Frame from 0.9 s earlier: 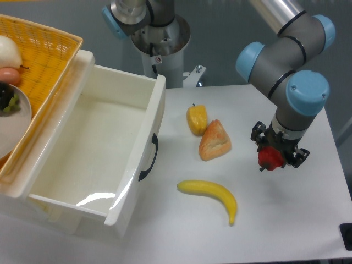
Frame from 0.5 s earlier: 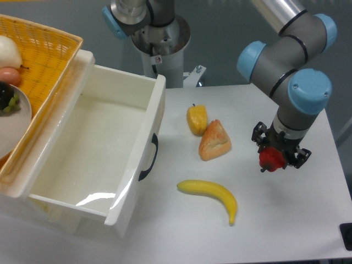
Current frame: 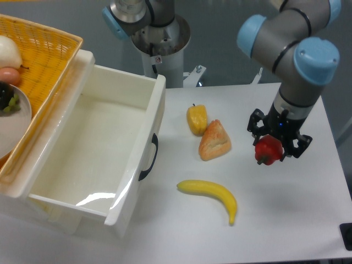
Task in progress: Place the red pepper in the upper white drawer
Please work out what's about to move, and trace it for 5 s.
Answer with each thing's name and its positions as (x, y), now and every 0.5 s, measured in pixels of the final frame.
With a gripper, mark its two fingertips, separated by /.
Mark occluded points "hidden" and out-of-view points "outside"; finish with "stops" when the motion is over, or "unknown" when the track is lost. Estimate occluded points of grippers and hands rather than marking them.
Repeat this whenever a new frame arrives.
red bell pepper: (269, 150) (240, 144) (182, 136) (136, 133) (110, 135) (108, 144) (109, 150) (111, 152) (110, 153) (111, 163) (111, 163)
gripper: (271, 153)/(267, 150) (242, 146)/(237, 143) (183, 139)/(179, 136) (134, 137)/(130, 134) (115, 139)/(113, 135) (107, 148)/(105, 143) (109, 154)/(107, 149) (110, 156)/(109, 152) (111, 159)/(106, 146) (112, 167)/(104, 142) (113, 169)/(102, 142)

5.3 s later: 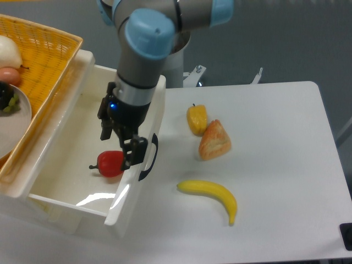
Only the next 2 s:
gripper: (123, 167)/(105, 139) (155, 162)/(125, 137) (213, 174)/(180, 157) (274, 174)/(241, 163) (289, 168)/(261, 151)

